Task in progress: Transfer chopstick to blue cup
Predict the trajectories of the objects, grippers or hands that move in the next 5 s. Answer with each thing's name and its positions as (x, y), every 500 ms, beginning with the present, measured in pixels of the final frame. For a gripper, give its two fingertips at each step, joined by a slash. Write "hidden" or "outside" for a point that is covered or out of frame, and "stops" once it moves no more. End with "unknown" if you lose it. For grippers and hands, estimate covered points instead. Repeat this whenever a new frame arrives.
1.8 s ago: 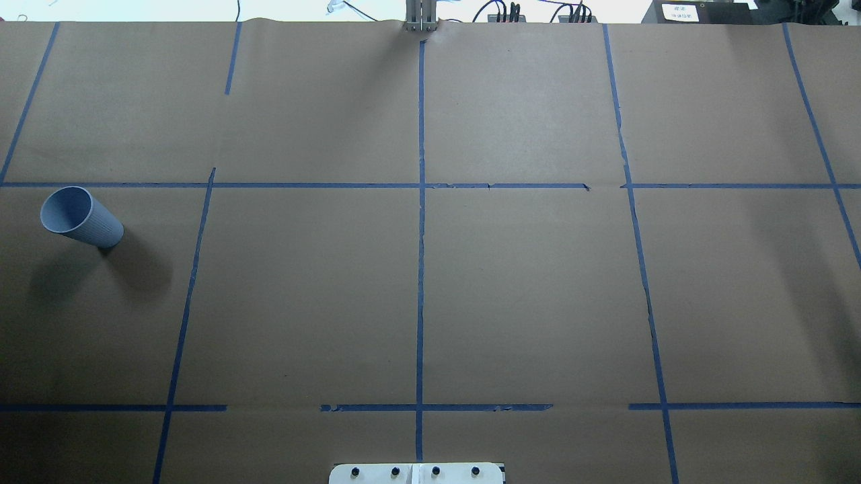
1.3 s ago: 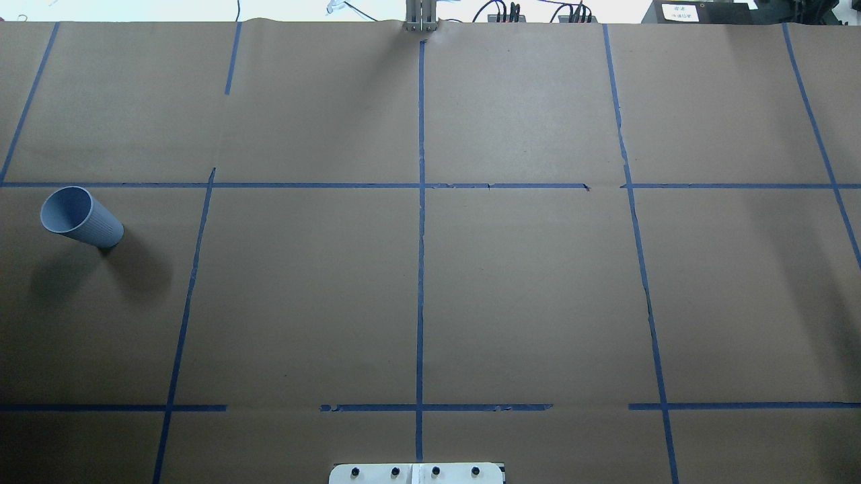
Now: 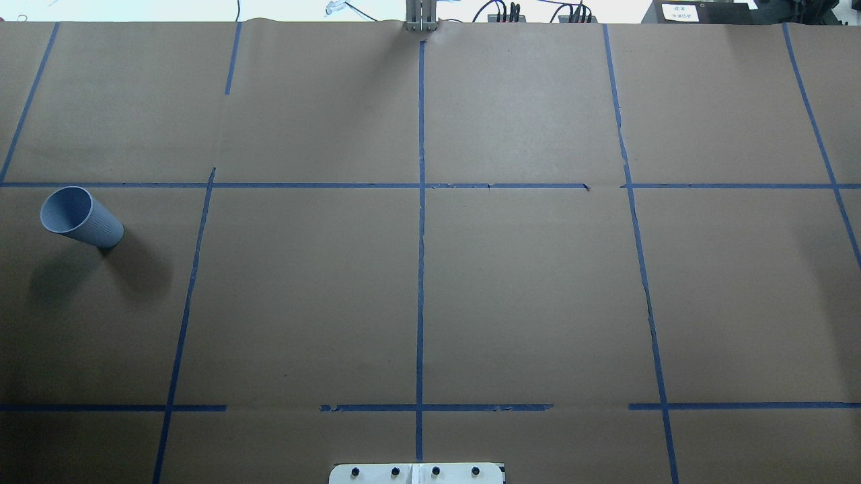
blue cup: (81, 218) (81, 218) (81, 218) (81, 218) (81, 218) (105, 203) (184, 176) (338, 198) (420, 216) (421, 221) (421, 225)
robot's left gripper: outside outside outside/(5, 214) outside/(48, 205) (19, 206)/(68, 206) (61, 214)/(77, 214) (161, 177)/(163, 177) (352, 211)/(355, 210) (402, 222)/(405, 222) (396, 229)/(400, 229) (379, 231)/(410, 228)

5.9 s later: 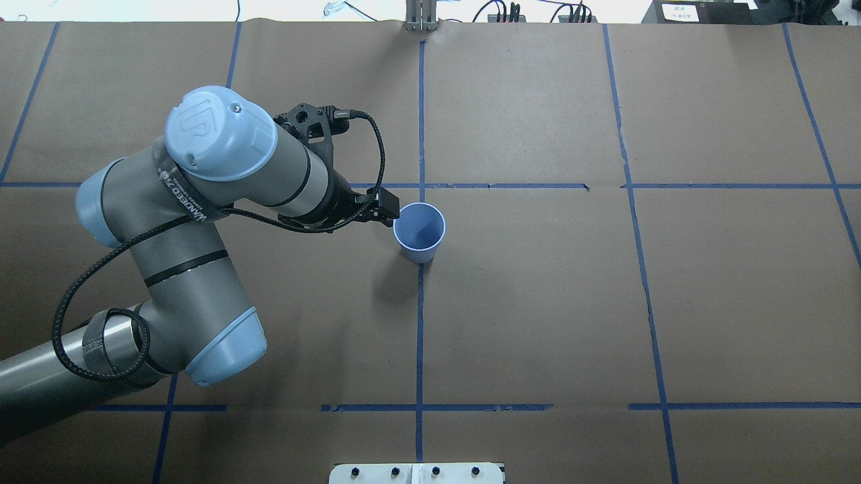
pink chopstick: hidden hidden hidden hidden hidden hidden (809, 100) (711, 109) (546, 125) (440, 147) (441, 178)
robot's left gripper: (334, 227)/(388, 221) (333, 226)/(387, 220) (331, 225)/(386, 219) (331, 224)/(386, 218) (326, 226)/(382, 219) (324, 224)/(380, 217) (308, 213)/(364, 205) (295, 203)/(351, 194) stops
robot's right gripper: outside outside outside outside outside outside outside (704, 36)/(707, 36) (482, 90)/(487, 90) (437, 120)/(443, 120) (428, 166)/(433, 165)

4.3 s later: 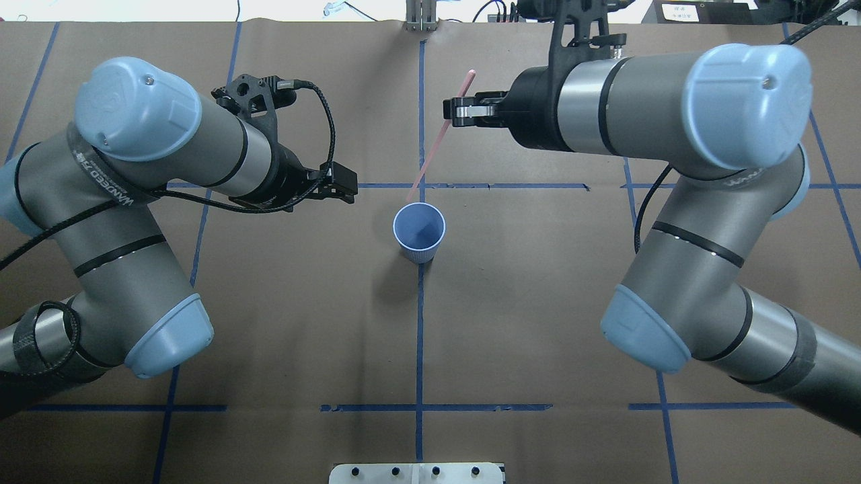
pink chopstick: (440, 136) (440, 167) (441, 198) (441, 211) stops
robot's left gripper: (294, 206)/(349, 198) (294, 207)/(349, 199) (293, 207)/(349, 199) (288, 208)/(343, 201) (194, 223)/(249, 226) (34, 198)/(90, 216) outside outside outside outside outside
robot's right gripper: (444, 110)/(449, 110) (427, 153)/(432, 152) (434, 184)/(439, 183) (432, 194)/(463, 189) (536, 190)/(593, 182) (743, 148)/(796, 137) outside outside outside outside outside

